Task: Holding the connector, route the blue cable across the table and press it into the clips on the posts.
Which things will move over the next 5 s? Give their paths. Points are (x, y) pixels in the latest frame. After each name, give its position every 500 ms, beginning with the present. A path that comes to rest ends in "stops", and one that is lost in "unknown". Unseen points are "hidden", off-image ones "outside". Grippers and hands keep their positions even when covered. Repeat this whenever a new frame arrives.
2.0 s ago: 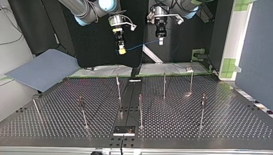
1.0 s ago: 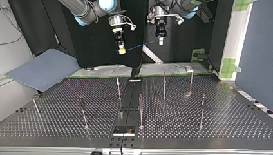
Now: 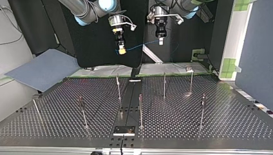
blue cable: (152, 42) (152, 42) (152, 42) (152, 42) (152, 42) (153, 42) (154, 42) (154, 41) (155, 42) (162, 48) (168, 51)
robot's left gripper: (161, 44) (161, 44) (161, 44) (161, 44) (161, 45) (161, 45) (166, 44) (167, 44) (167, 44) (176, 50) (184, 53)
robot's right gripper: (123, 51) (123, 51) (123, 51) (123, 51) (123, 51) (123, 51) (123, 49) (120, 46) (122, 48) (125, 57) (134, 63)

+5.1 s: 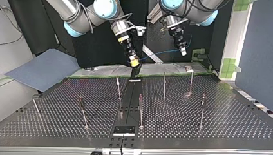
blue cable: (169, 51) (173, 53) (179, 61) (181, 67) (187, 72) (190, 80) (194, 84) (196, 89) (196, 89) (196, 92) (194, 95)
robot's left gripper: (184, 55) (191, 58) (201, 66) (207, 75) (211, 81) (216, 88) (221, 92) (219, 93) (219, 97) (224, 103) (225, 111)
robot's right gripper: (136, 62) (144, 63) (148, 69) (152, 73) (156, 77) (163, 84) (170, 91) (173, 97) (172, 93) (171, 94) (170, 98)

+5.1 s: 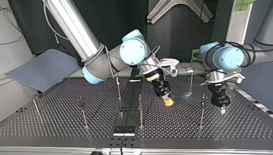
blue cable: (194, 96) (192, 98) (192, 98) (190, 97) (190, 97) (189, 98) (187, 99) (186, 99) (185, 99) (184, 99) (189, 97)
robot's left gripper: (224, 113) (222, 112) (220, 106) (216, 98) (212, 87) (204, 88) (193, 88) (195, 97) (192, 106) (192, 107) (194, 103)
robot's right gripper: (169, 99) (167, 100) (165, 101) (164, 101) (164, 101) (161, 103) stops

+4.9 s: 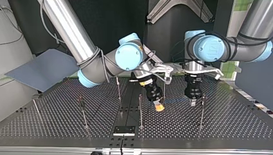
blue cable: (188, 99) (192, 89) (197, 87) (196, 84) (195, 83) (193, 81) (190, 82) (188, 83) (186, 85) (184, 86) (184, 85)
robot's left gripper: (194, 105) (191, 95) (187, 83) (183, 77) (181, 76) (178, 74) (178, 77) (176, 79) (177, 83) (179, 92) (179, 90)
robot's right gripper: (160, 104) (160, 98) (157, 87) (155, 80) (151, 74) (147, 72) (144, 75) (141, 77) (138, 81) (135, 85) (135, 85)

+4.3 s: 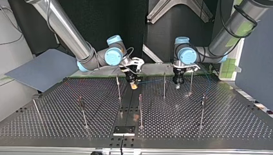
blue cable: (185, 86) (184, 85) (183, 84) (182, 83) (181, 83) (179, 82) (178, 82) (177, 82) (177, 82) (177, 82) (174, 83)
robot's left gripper: (178, 88) (178, 92) (178, 85) (176, 80) (173, 71) (161, 68) (154, 73) (150, 81) stops
robot's right gripper: (135, 84) (135, 85) (135, 85) (135, 85) (134, 85) (132, 85) (131, 85) stops

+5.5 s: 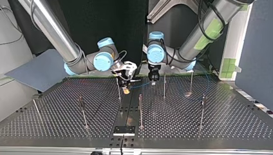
blue cable: (175, 83) (174, 83) (175, 83) (177, 85) (178, 88) (178, 90) (179, 91) (179, 92) (179, 91) (180, 88) (177, 87)
robot's left gripper: (154, 84) (152, 86) (152, 86) (156, 91) (156, 95) (157, 101) (156, 109) (155, 112) (154, 108) (153, 96) (149, 84)
robot's right gripper: (128, 89) (125, 85) (121, 88) (116, 92) (118, 91) (116, 95) (111, 97) (105, 102) (104, 102) (103, 102) (100, 103)

